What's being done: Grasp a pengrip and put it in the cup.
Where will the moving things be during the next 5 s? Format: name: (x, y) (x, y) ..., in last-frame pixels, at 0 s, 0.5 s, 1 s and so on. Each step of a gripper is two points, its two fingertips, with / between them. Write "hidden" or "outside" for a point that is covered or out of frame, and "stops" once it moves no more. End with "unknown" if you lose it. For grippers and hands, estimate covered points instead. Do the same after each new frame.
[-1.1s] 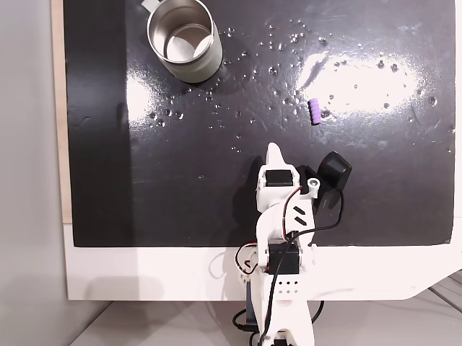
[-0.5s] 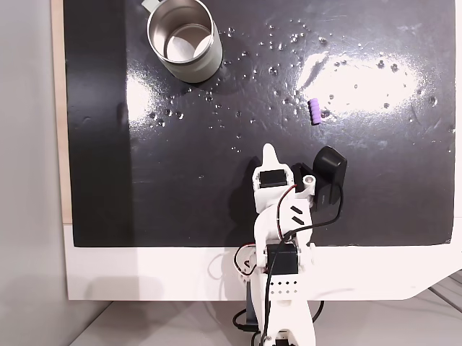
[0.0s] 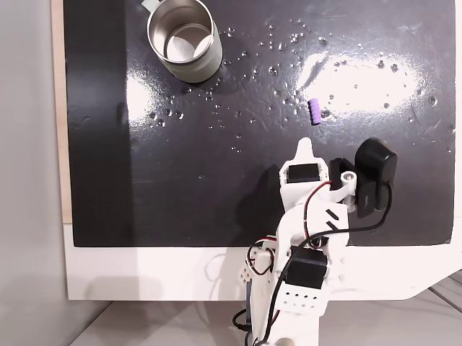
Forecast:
gripper: (308, 146)/(308, 146) (328, 120)/(328, 120) (322, 128)/(317, 125) (326, 122)/(306, 110) (319, 119)/(302, 110) (317, 118)/(317, 118) (329, 82)/(329, 82) (269, 54)/(269, 54) (213, 34)/(213, 34) (179, 27)/(179, 27) (179, 26)/outside

